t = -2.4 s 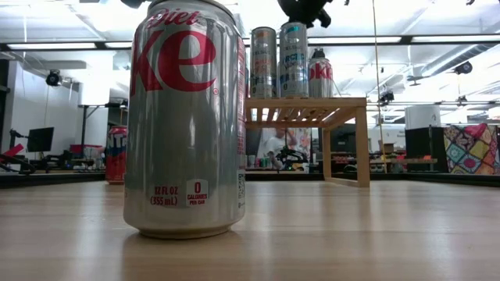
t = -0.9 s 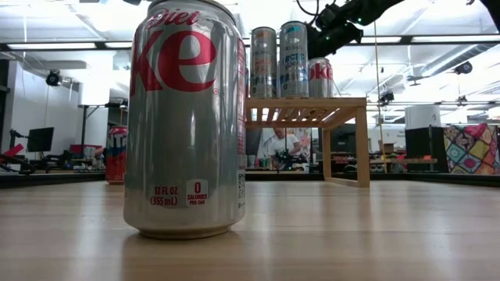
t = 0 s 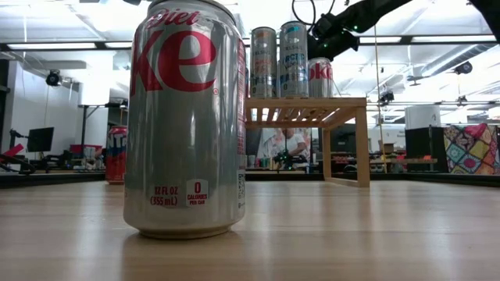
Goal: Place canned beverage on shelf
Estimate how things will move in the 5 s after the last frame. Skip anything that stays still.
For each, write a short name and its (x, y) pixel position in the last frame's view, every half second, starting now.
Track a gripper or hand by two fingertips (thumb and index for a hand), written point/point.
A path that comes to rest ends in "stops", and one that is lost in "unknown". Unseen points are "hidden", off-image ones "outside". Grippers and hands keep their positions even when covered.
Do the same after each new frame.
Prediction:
hand on the left: outside outside outside outside outside outside (61, 164)/(61, 171) (23, 166)/(10, 170) (24, 166)/(8, 169) (21, 159)/(6, 164) (14, 142)/(4, 153)
hand on the right: outside outside outside outside outside (71, 171)/(75, 175) (97, 169)/(101, 174) outside outside outside outside
robot's right gripper: (283, 73)/(283, 73) (284, 75)/(284, 75) (284, 74)/(284, 74) (284, 73)/(284, 73) (284, 71)/(284, 71) (283, 71)/(283, 71) (283, 70)/(283, 70) (283, 57)/(283, 57) (279, 48)/(279, 48) (283, 53)/(283, 53) (284, 56)/(284, 56)

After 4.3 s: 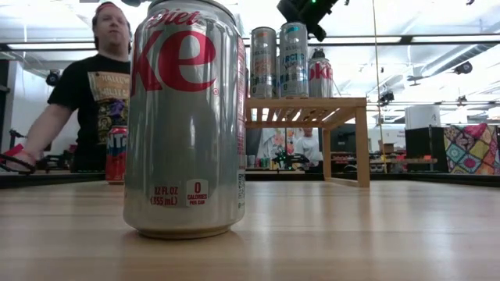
hand on the left: (24, 166)/(7, 169) (17, 149)/(5, 157) (23, 146)/(16, 157) outside outside (295, 172)/(293, 177) (274, 170)/(270, 175) (330, 167)/(325, 175) (313, 170)/(307, 175) (287, 171)/(280, 174) (273, 172)/(264, 174)
hand on the right: outside outside outside outside (305, 175)/(314, 178) outside outside (385, 171)/(391, 176) (383, 170)/(389, 176) (357, 170)/(361, 176) (331, 171)/(334, 176)
robot's right gripper: (280, 48)/(280, 48) (284, 55)/(284, 55) (285, 55)/(285, 55) (286, 52)/(286, 52) (278, 52)/(278, 52) (276, 54)/(276, 54) (275, 53)/(275, 53) (274, 46)/(274, 46) (285, 51)/(285, 51) (288, 58)/(288, 58) (290, 61)/(290, 61)

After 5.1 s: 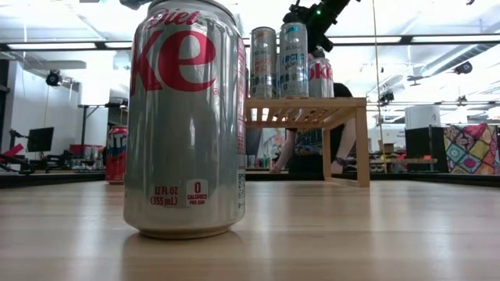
hand on the left: (277, 173)/(269, 174) (261, 172)/(250, 173) (262, 172)/(252, 174) (266, 172)/(256, 174) (265, 172)/(255, 174) (269, 172)/(260, 175) (276, 172)/(269, 175) (284, 172)/(278, 176) outside outside outside
hand on the right: (331, 171)/(334, 176) (338, 162)/(339, 167) (333, 167)/(332, 173) (332, 168)/(332, 175) (332, 168)/(332, 174) outside outside outside outside outside outside
robot's right gripper: (289, 60)/(289, 60) (288, 58)/(288, 58) (292, 49)/(292, 49) (280, 35)/(280, 35) (275, 32)/(275, 32) (280, 38)/(281, 38) (284, 43)/(284, 43) (285, 52)/(285, 52) stops

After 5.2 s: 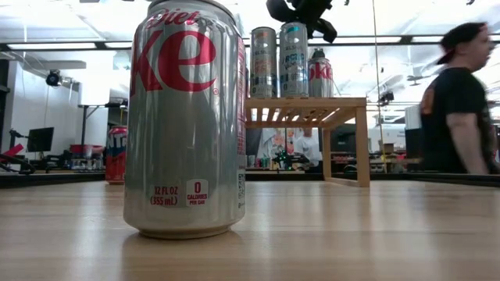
robot's right gripper: (282, 50)/(282, 50) (285, 48)/(285, 48) (277, 52)/(277, 52) (277, 49)/(278, 49) (277, 44)/(277, 44) (286, 43)/(286, 43) (287, 46)/(287, 46) (287, 55)/(287, 55) (286, 60)/(286, 60) (282, 56)/(282, 56) (281, 53)/(281, 53)

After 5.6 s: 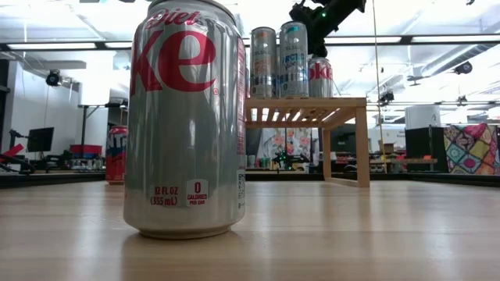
robot's right gripper: (284, 59)/(284, 59) (282, 57)/(282, 57) (283, 56)/(283, 56) (282, 43)/(282, 43) (280, 44)/(280, 44) (281, 42)/(281, 42) (281, 42)/(281, 42) (283, 30)/(283, 30) (284, 22)/(284, 22) outside (279, 18)/(279, 18)

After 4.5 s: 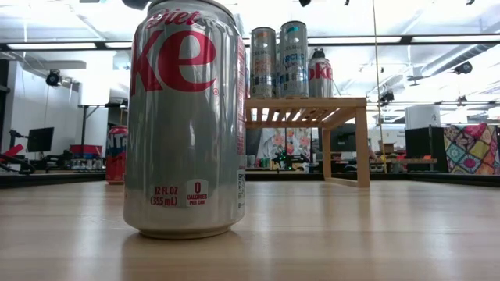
robot's right gripper: outside (279, 18)/(279, 18) (285, 54)/(285, 54) (292, 21)/(292, 21) (303, 4)/(303, 4) (299, 39)/(299, 39) (300, 39)/(300, 39) (294, 6)/(294, 6) (288, 38)/(288, 38) (285, 47)/(285, 47) (285, 29)/(285, 29)

